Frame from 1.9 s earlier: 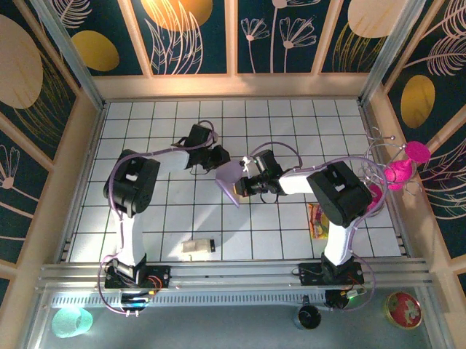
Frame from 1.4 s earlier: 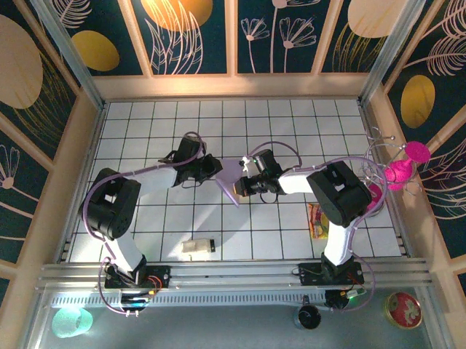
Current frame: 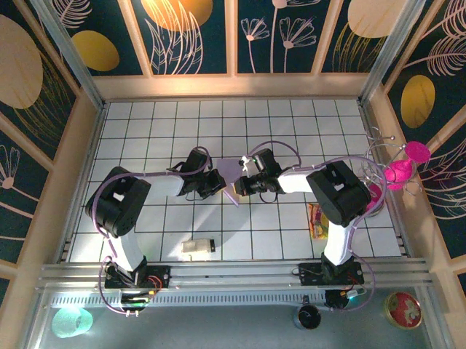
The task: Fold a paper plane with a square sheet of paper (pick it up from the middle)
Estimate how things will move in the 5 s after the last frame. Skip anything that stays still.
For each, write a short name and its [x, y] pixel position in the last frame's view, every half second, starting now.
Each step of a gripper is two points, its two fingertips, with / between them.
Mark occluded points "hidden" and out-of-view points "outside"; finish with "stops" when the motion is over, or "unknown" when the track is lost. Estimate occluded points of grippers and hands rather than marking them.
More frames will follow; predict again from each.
robot's right gripper: [235, 189]/[235, 189] [235, 189]/[235, 189] [234, 186]/[238, 186] [231, 184]/[233, 184] [226, 194]/[227, 194] [228, 196]/[228, 196] [229, 197]/[229, 197] [234, 204]/[234, 204] [239, 202]/[240, 202] [236, 197]/[236, 197] [236, 198]/[236, 198]

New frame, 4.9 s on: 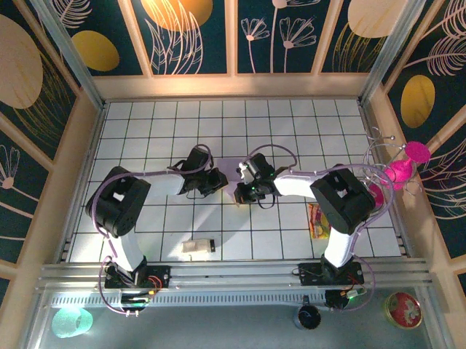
robot's left gripper: [224, 185]/[226, 184] [231, 187]/[231, 187] [230, 192]/[230, 192] [222, 186]/[223, 186] [209, 173]/[209, 172] [201, 171]/[205, 167] [211, 184]/[217, 179] [216, 184]/[220, 180] [218, 182]/[222, 178] [220, 176]/[224, 173] [222, 176]/[226, 173]
robot's right gripper: [236, 198]/[236, 198] [236, 198]/[236, 198] [236, 199]/[236, 199] [237, 199]/[237, 199] [236, 198]/[237, 198] [228, 180]/[233, 180] [229, 184]/[234, 184] [232, 186]/[238, 188] stops

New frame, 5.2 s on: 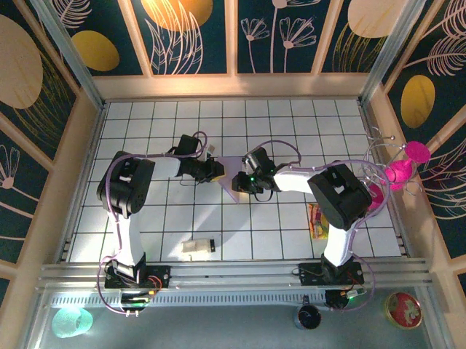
purple paper sheet: [228, 176] [225, 173] [215, 166] [215, 166] [215, 166] [214, 167] [214, 169] [214, 172] [213, 175] stops
robot's left gripper: [222, 176]/[225, 174] [219, 173]/[219, 173] [215, 167]/[215, 167] [215, 166]/[215, 166] [216, 166]/[216, 166] [215, 167]/[217, 165] [199, 161]/[203, 154] [193, 170]/[197, 164] [198, 172]/[201, 165] [210, 178]/[214, 171] [211, 177]/[216, 171]
robot's right gripper: [233, 187]/[238, 188] [236, 173]/[247, 174] [220, 178]/[230, 174] [223, 181]/[231, 176] [222, 182]/[231, 177] [224, 179]/[229, 176] [223, 180]/[223, 180] [222, 185]/[222, 185] stops

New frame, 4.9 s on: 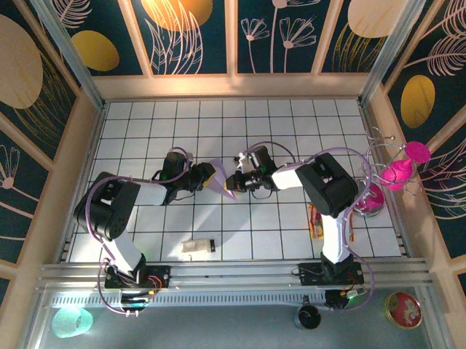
robot's left gripper: [211, 177]/[215, 171] [216, 174]/[219, 170] [221, 170]/[223, 167] stops
robot's right gripper: [224, 187]/[224, 187] [225, 186]/[225, 186] [225, 186]/[225, 187] [225, 187]/[225, 187] [224, 186]/[226, 187] [226, 186]/[229, 187] [228, 188]/[230, 189] [230, 188]/[231, 189] [232, 188]/[232, 188] [232, 188]/[232, 188] [232, 182]/[235, 184]

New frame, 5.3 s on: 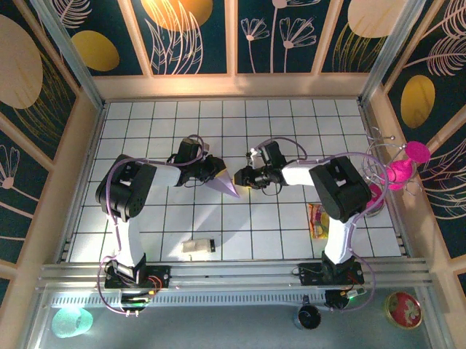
robot's right gripper: [233, 182]/[239, 183] [229, 184]/[237, 184] [232, 185]/[237, 185] [233, 185]/[237, 185] [233, 185]/[237, 185] [233, 185]/[237, 185] [232, 182]/[237, 182] [226, 180]/[228, 180] [226, 184]/[228, 184] [228, 185]/[230, 185] [233, 189]/[234, 189]

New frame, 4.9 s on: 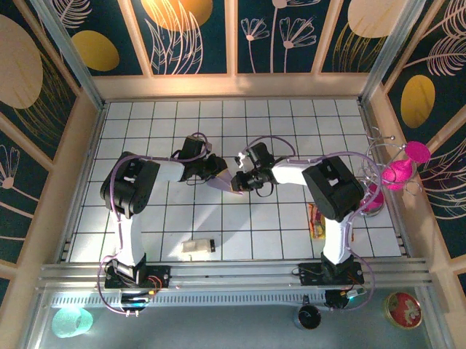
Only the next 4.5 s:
robot's left gripper: [224, 170]/[226, 168] [224, 170]/[226, 168] [224, 170]/[226, 168] [224, 170]/[226, 168] [222, 172]/[224, 170] [226, 176]/[228, 175] [226, 178]/[227, 177] [215, 170]/[217, 169] [198, 159]/[199, 158] [187, 150]/[192, 145]
robot's right gripper: [232, 188]/[233, 188] [241, 193]/[241, 193] [243, 187]/[245, 187] [233, 183]/[233, 183] [234, 186]/[234, 186] [234, 186]/[234, 186] [234, 187]/[234, 187] [235, 187]/[235, 187] [235, 187]/[235, 187] [230, 172]/[236, 173]

